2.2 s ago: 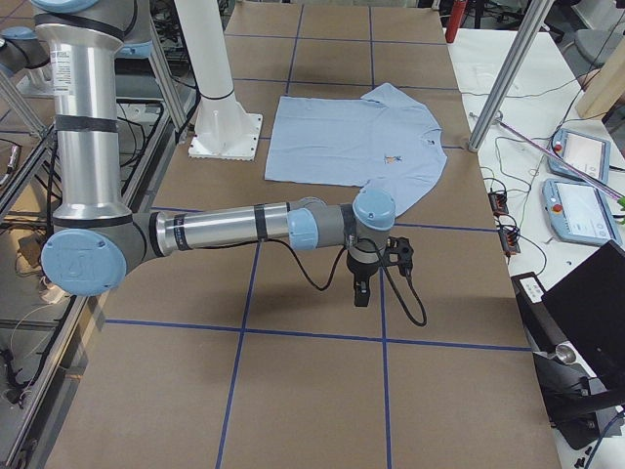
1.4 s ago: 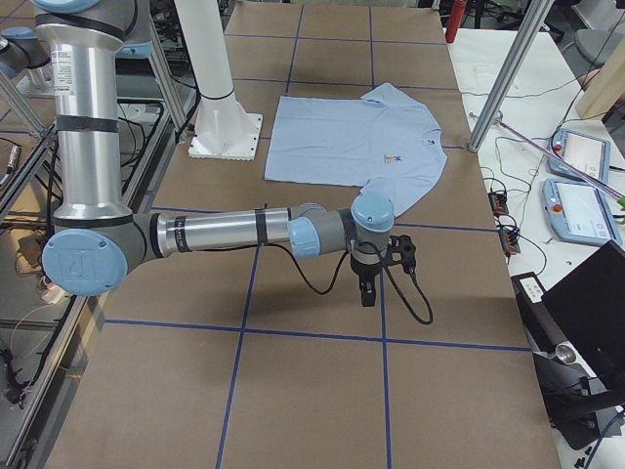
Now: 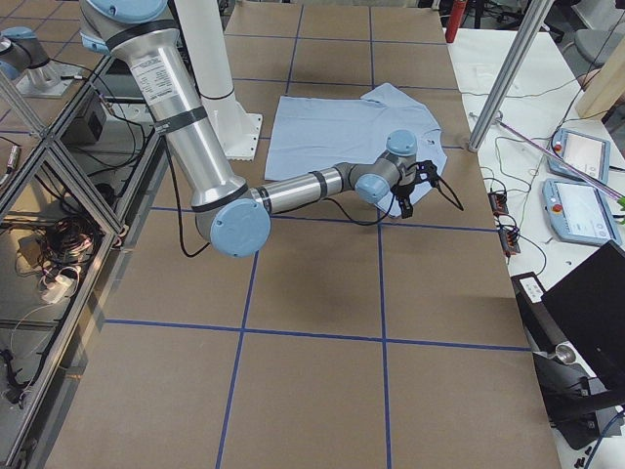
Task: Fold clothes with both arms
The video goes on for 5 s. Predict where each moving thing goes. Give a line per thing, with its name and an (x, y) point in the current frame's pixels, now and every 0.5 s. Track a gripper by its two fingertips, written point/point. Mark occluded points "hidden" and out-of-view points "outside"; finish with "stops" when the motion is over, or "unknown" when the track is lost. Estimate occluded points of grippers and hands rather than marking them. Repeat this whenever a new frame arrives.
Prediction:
robot's right gripper: (398, 201)/(404, 218) (399, 201)/(405, 219) (396, 207)/(401, 224) (393, 211)/(397, 225) (394, 215)/(395, 216) (398, 181)/(398, 181) (400, 157)/(400, 157) (399, 150)/(400, 151) (399, 137)/(402, 150) (402, 128)/(408, 147) (396, 126)/(403, 145)

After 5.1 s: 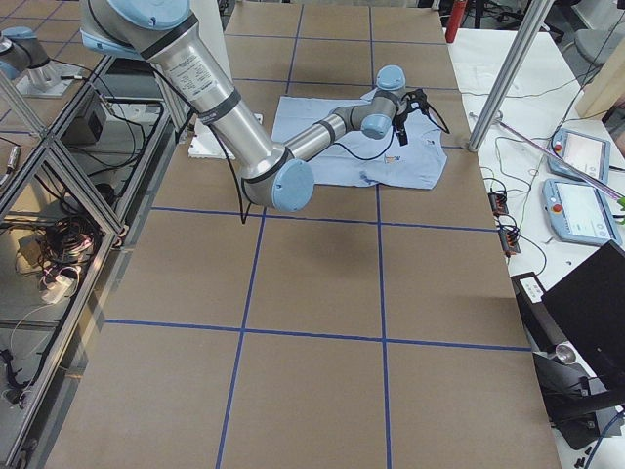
robot's left gripper: outside (379, 5)/(374, 10) (385, 31)/(381, 36) (386, 62)/(383, 68) (383, 72)/(383, 78) (390, 76)/(390, 82) (388, 82)/(388, 87) (386, 84)/(386, 89) (386, 87)/(386, 88) (389, 87)/(389, 87) (386, 99)/(386, 99)
robot's right gripper: (395, 126)/(402, 145) (387, 150)/(393, 171) (376, 178)/(379, 202) (365, 189)/(367, 215) stops

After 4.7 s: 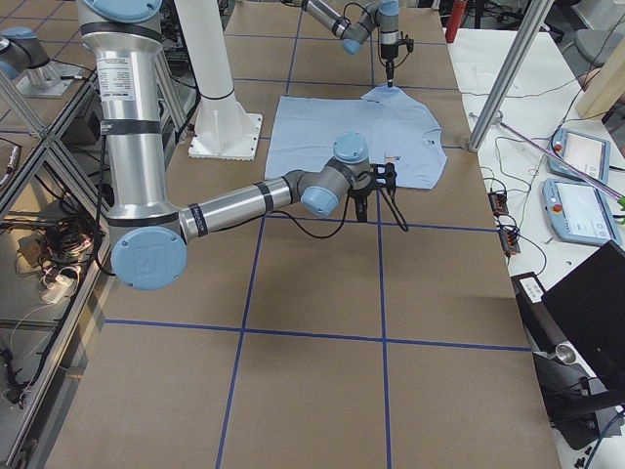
robot's left gripper: (390, 88)/(390, 88) (386, 107)/(386, 107) (391, 114)/(391, 114) (391, 110)/(392, 112) (375, 94)/(374, 97) (358, 86)/(358, 87) (351, 85)/(352, 85) stops
robot's right gripper: (363, 193)/(364, 219) (361, 190)/(362, 215) (360, 191)/(361, 216) (361, 189)/(362, 214) (348, 173)/(345, 198) (311, 158)/(305, 180) (289, 160)/(281, 179) (281, 161)/(272, 176) (276, 167)/(268, 179) (273, 170)/(267, 180) (269, 175)/(268, 177)

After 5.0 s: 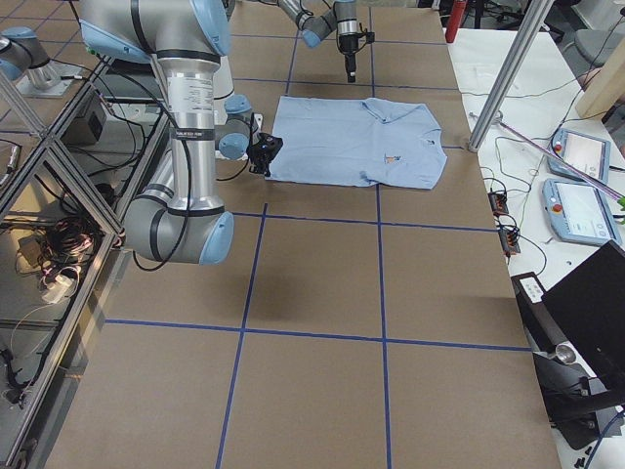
robot's left gripper: (351, 84)/(353, 84) (344, 84)/(348, 84) (319, 91)/(323, 94) (306, 96)/(309, 103) (298, 96)/(301, 104) (289, 96)/(291, 105) (285, 97)/(287, 105) (283, 99)/(284, 105) (278, 99)/(278, 99) (273, 100)/(273, 100) (273, 99)/(273, 99)

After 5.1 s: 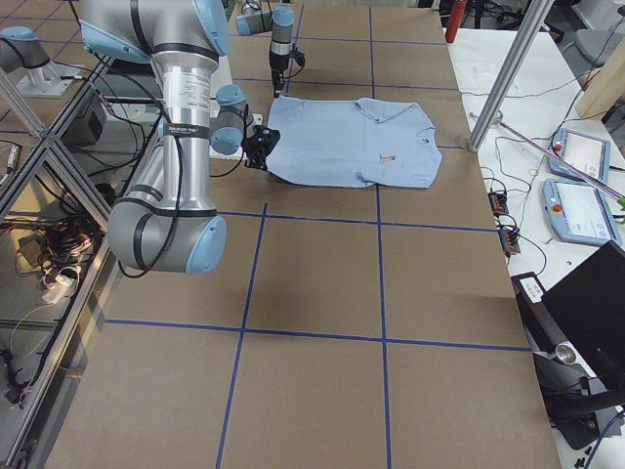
light blue t-shirt: (353, 143) (362, 142) (371, 141) (380, 141) (387, 141) (389, 142) stops
robot's left gripper: (275, 99)/(275, 99) (309, 92)/(309, 92) (342, 89)/(342, 89) (373, 82)/(373, 82) (394, 84)/(394, 84) (409, 86)/(409, 86) (412, 89)/(412, 89) (414, 87)/(415, 89) (418, 78)/(422, 82) stops
robot's right gripper: (263, 170)/(263, 170) (290, 160)/(290, 160) (334, 163)/(334, 163) (382, 168)/(382, 168) (410, 168)/(410, 168) (423, 170)/(423, 170) (424, 175)/(424, 175) (426, 172)/(426, 173) (411, 165)/(409, 173) (370, 167)/(367, 180) (356, 174)/(351, 187)

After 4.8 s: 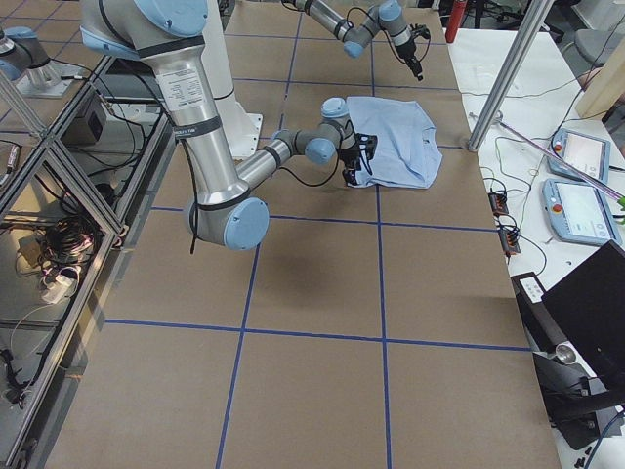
light blue t-shirt: (392, 143) (392, 143) (390, 143) (388, 143) (364, 151) (338, 159) (318, 166) stops
robot's left gripper: (417, 77)/(421, 81) (417, 77)/(421, 80) (418, 75)/(422, 79) (420, 70)/(424, 74) (400, 65)/(403, 66) (367, 80)/(370, 81) (358, 83)/(362, 84) (342, 92)/(348, 94) (323, 103)/(331, 109) (317, 109)/(323, 116) (319, 114)/(321, 117)
robot's right gripper: (358, 172)/(354, 185) (354, 176)/(349, 188) (351, 181)/(351, 181) (342, 171)/(342, 172) (299, 167)/(299, 167) (259, 171)/(259, 171) (239, 160)/(233, 169) (264, 147)/(253, 165) (312, 143)/(299, 162) (319, 147)/(305, 166) (319, 149)/(305, 168)

